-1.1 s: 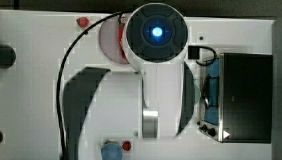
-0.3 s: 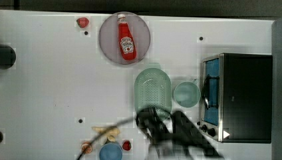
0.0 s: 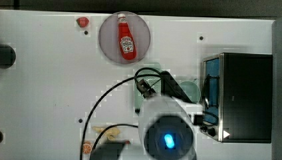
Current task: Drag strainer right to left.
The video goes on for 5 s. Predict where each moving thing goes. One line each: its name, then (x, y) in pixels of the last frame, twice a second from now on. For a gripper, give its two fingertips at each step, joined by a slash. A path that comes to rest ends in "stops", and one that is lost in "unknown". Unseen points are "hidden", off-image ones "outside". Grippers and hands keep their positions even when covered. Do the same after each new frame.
green oval strainer: (152, 93) (152, 93) (152, 93) (150, 94) (143, 94) (126, 96) (110, 98) (95, 98) (83, 93) (73, 94) (69, 94)
gripper: (163, 112)/(147, 89) (154, 107)/(147, 87) (148, 100)/(144, 81) (140, 104)/(137, 87) (133, 104)/(131, 87) (114, 104)/(114, 86) (96, 108)/(96, 90) (79, 106)/(79, 88) (68, 99)/(68, 82) (58, 102)/(60, 84) (53, 101)/(54, 83)

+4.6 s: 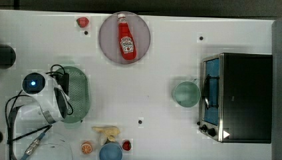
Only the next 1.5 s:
green oval strainer: (71, 95) (68, 94) (65, 94) (62, 94)
gripper: (57, 101)/(58, 83) (52, 101)/(53, 83) (49, 106)/(48, 87) (59, 95)/(52, 75)

